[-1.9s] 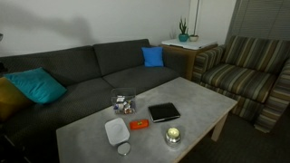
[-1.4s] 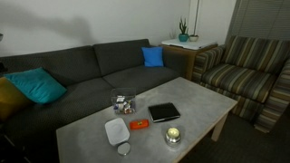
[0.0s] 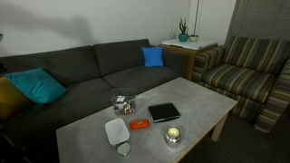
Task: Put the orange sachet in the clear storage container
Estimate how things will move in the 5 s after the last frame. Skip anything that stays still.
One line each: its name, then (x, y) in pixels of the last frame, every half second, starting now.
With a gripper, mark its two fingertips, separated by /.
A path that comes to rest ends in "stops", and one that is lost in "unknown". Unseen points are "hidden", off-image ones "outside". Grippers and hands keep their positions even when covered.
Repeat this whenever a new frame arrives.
gripper: outside outside outside outside outside outside outside outside outside outside/(88, 8) outside/(89, 4)

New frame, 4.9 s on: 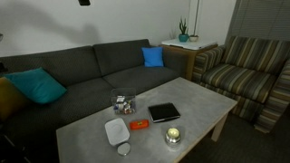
gripper: outside/(89, 3) (106, 26)/(93, 27) (113, 56)/(102, 52) (118, 68)/(110, 63) (122, 96)/(115, 87) (123, 95)/(117, 87) (128, 106)/(123, 97) (133, 109)/(127, 100) (134, 108)/(127, 99) (144, 111)/(136, 102) (151, 116)/(142, 107)

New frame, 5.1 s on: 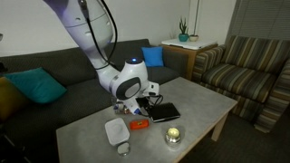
gripper: (151, 116)/(142, 107) (143, 121)/(134, 112) (141, 126)/(132, 116) (142, 126)/(133, 117) (142, 126)/(133, 117) (142, 127)/(133, 118) (143, 129)/(135, 119) (142, 130)/(135, 120) (144, 134)/(139, 122) (146, 134)/(140, 123) (147, 129)/(140, 118)

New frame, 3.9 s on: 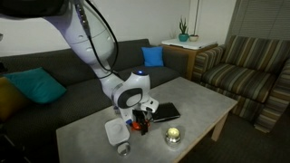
gripper: (144, 133)/(138, 122) (146, 134)/(140, 123) (147, 130)/(140, 119) (146, 129)/(139, 118) (140, 132)/(132, 120) (138, 134)/(130, 122) (142, 130)/(134, 119) (143, 124)/(134, 115) (143, 128)/(135, 119) (144, 130)/(137, 120) (145, 132)/(140, 120)

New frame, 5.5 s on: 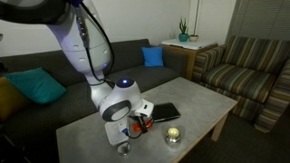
orange sachet: (142, 126) (142, 126) (142, 127) (143, 127) (144, 126) (145, 123) (147, 120) (147, 108) (146, 91) (138, 78) (130, 75)
gripper: (145, 131)/(139, 119) (145, 131)/(138, 119) (142, 130)/(135, 120) (143, 134)/(137, 124) (140, 131)/(137, 126) (141, 130)/(138, 125) (145, 127)/(142, 123) (150, 114)/(146, 110) (149, 95)/(144, 93) (137, 79)/(133, 77) (129, 78)/(126, 73)

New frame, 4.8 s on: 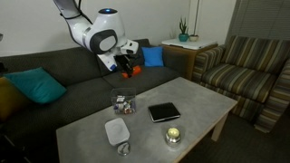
orange sachet: (131, 72) (129, 79) (129, 86) (128, 87) (126, 86) (123, 86) (118, 88) (116, 91) (119, 93) (121, 94) (122, 96)
gripper: (131, 76)/(127, 72) (127, 83)/(125, 79) (126, 90)/(124, 85) (126, 91)/(124, 87) (123, 90)/(122, 85) (121, 89)/(120, 84) (116, 91)/(115, 86) (112, 95)/(111, 90) (117, 96)/(116, 91) (117, 97)/(115, 92) (120, 98)/(118, 91)

